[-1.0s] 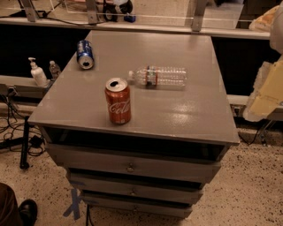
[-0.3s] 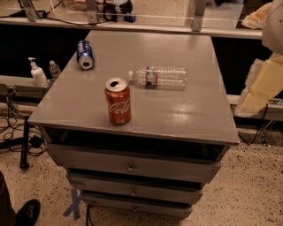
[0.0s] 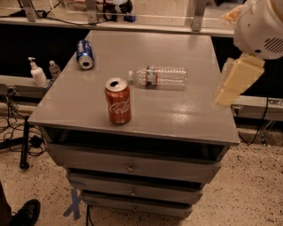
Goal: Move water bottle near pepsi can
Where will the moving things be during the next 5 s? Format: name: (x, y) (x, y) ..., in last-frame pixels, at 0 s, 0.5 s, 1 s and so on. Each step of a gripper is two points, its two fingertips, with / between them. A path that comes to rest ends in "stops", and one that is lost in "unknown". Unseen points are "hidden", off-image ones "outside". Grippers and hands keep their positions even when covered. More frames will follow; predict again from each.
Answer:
clear plastic water bottle: (159, 76) (159, 76) (159, 76) (159, 76) (159, 76) (158, 74) (161, 65) (152, 59) (135, 56) (120, 60) (110, 64)
robot gripper: (218, 105)/(222, 19) (189, 95)/(192, 23) (163, 93)/(172, 32) (156, 92)/(167, 40) (153, 94)/(165, 49) (152, 88)/(160, 59) (154, 75)/(158, 60) (146, 69)/(150, 53) (131, 68)/(135, 52) (116, 71)/(120, 55) (108, 73)/(109, 57)

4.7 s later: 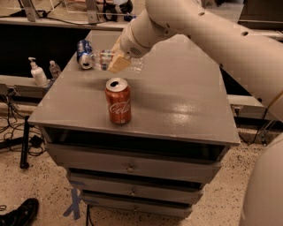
clear plastic water bottle: (115, 61) (107, 65) (100, 68) (95, 70) (96, 68) (96, 67) (98, 67) (101, 70) stops
robot gripper: (111, 72)/(115, 56) (106, 74)/(106, 58) (100, 77)/(98, 60) (97, 79)/(93, 61) (97, 77)/(93, 60) (98, 75)/(93, 59) (100, 75)/(93, 57) (105, 81)/(94, 41) (107, 81)/(94, 32) (105, 77)/(94, 27) (102, 72)/(93, 22)

